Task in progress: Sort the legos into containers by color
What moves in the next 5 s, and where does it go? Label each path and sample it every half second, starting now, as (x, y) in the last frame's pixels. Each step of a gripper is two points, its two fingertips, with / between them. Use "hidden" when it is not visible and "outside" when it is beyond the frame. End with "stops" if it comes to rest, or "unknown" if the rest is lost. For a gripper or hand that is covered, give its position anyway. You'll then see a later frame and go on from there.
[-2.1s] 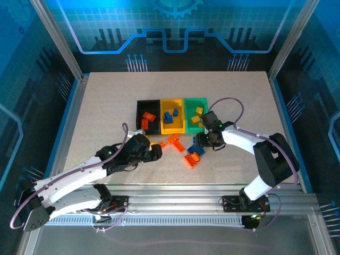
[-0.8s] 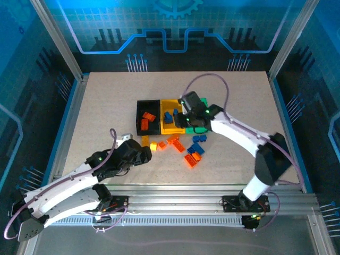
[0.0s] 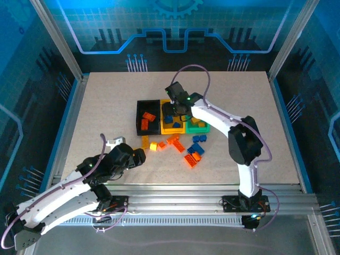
small yellow lego brick: hidden hidden (134, 155) (134, 155) hidden hidden hidden hidden (191, 114) stops
robot's left gripper: (123, 160)/(141, 154) (132, 154)/(151, 151) (122, 155)/(137, 149) (124, 153)/(137, 148) (128, 156)/(138, 153) (132, 153)/(138, 151) (181, 124)/(187, 123) (196, 112)/(208, 112) (170, 125)/(189, 125) (142, 159)/(161, 158) (141, 159)/(154, 158)
robot's right gripper: (166, 111)/(177, 110) (182, 127)/(192, 126) (185, 130)/(195, 129) (186, 128)/(196, 127) (187, 127)/(198, 127) (190, 126)/(201, 126) (207, 132)/(218, 133) (211, 136)/(222, 138) (210, 137)/(220, 138) (206, 137)/(217, 138) (206, 135)/(217, 137)

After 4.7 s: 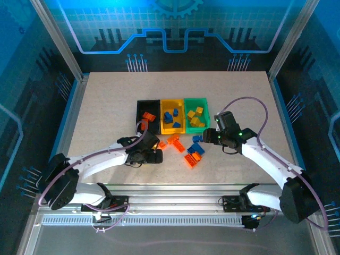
robot's left gripper: (140, 159)/(158, 158) (141, 159)/(151, 158) (162, 139)/(171, 139) (193, 114)/(202, 114) (192, 109)/(210, 108) (163, 131)/(181, 129) (139, 151)/(158, 148) (136, 151)/(154, 148) (133, 152)/(151, 148) (131, 153)/(149, 148) (126, 157)/(144, 151)
robot's right gripper: (206, 136)/(217, 137) (206, 135)/(217, 136) (208, 134)/(219, 136) (210, 135)/(221, 136) (209, 137)/(220, 138) (192, 155)/(201, 153) (184, 159)/(192, 156) (178, 169)/(186, 164) (184, 165)/(194, 159) (186, 164)/(191, 161) (160, 130)/(166, 128)

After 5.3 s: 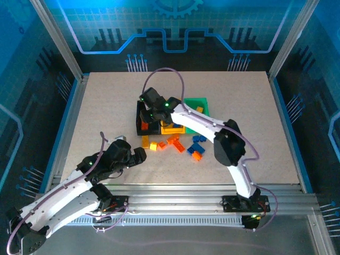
small orange lego brick: (197, 156) (197, 156) (197, 156) (197, 156) (196, 157) (196, 158) (197, 158) hidden hidden (154, 125) (154, 125)
robot's right gripper: (145, 117)/(150, 115) (140, 112)/(149, 109) (174, 140)/(185, 136) (194, 156)/(205, 153) (191, 158)/(200, 155) (191, 158)/(198, 155) (187, 148)/(192, 147) (151, 118)/(157, 117) (144, 118)/(153, 115) (166, 134)/(176, 130) (175, 147)/(185, 142)

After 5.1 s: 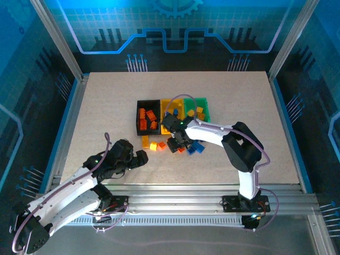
long orange lego brick: (178, 146) (180, 149) hidden (150, 120) stops
robot's left gripper: (127, 164)/(144, 158) (127, 164)/(144, 158) (127, 164)/(144, 157) (127, 164)/(144, 158) (132, 158)/(149, 153) (159, 142)/(173, 145) (164, 140)/(174, 145) (169, 140)/(175, 143) (172, 143)/(175, 145) (150, 121)/(154, 121) (145, 114)/(154, 112)
robot's right gripper: (175, 148)/(184, 142) (176, 150)/(182, 146) (160, 130)/(166, 127) (142, 117)/(150, 113) (153, 118)/(162, 114) (191, 130)/(200, 129) (197, 129)/(207, 129) (199, 128)/(209, 128) (201, 127)/(211, 127) (201, 130)/(211, 130) (203, 134)/(213, 134)

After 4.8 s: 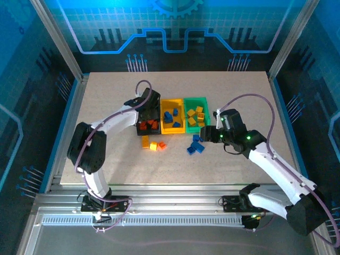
small blue lego brick: (191, 150) (191, 150) (191, 150) (192, 151) (192, 152) hidden hidden hidden (167, 125) stops
long blue lego brick: (198, 147) (198, 147) hidden hidden (203, 150) (208, 151) stops
robot's left gripper: (146, 115)/(150, 114) (143, 110)/(161, 105) (150, 136)/(168, 134) (134, 153)/(152, 149) (133, 154)/(151, 150) (133, 155)/(150, 151) (133, 156)/(150, 152) (132, 156)/(150, 152) (134, 157)/(151, 153) (137, 157)/(154, 153) (137, 159)/(154, 155)
robot's right gripper: (202, 132)/(212, 132) (203, 139)/(214, 139) (195, 149)/(206, 148) (179, 146)/(189, 143) (183, 149)/(193, 146) (187, 154)/(195, 151) (178, 132)/(184, 130) (170, 116)/(178, 114) (179, 120)/(190, 117) (203, 146)/(215, 145) (198, 150)/(209, 149)

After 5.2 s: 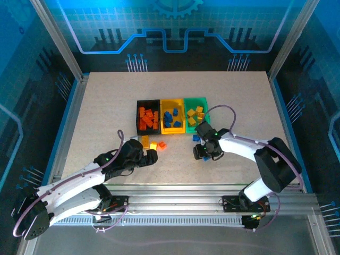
long blue lego brick: (205, 155) hidden hidden (176, 114) (176, 114) (176, 114) (176, 114) (176, 114) (176, 114) (176, 114) hidden
robot's left gripper: (137, 159)/(154, 155) (137, 159)/(154, 155) (136, 159)/(153, 155) (134, 160)/(151, 156) (143, 153)/(156, 152) (139, 143)/(151, 142) (138, 139)/(149, 139) (139, 142)/(147, 142) (140, 146)/(146, 146) (180, 119)/(186, 120) (195, 109)/(203, 110)
robot's right gripper: (198, 155)/(208, 153) (197, 151)/(202, 150) (171, 116)/(176, 114) (169, 112)/(179, 110) (182, 120)/(193, 119) (189, 124)/(200, 123) (191, 124)/(201, 124) (191, 124)/(202, 124) (193, 124)/(204, 124) (205, 132)/(216, 133) (210, 136)/(221, 137)

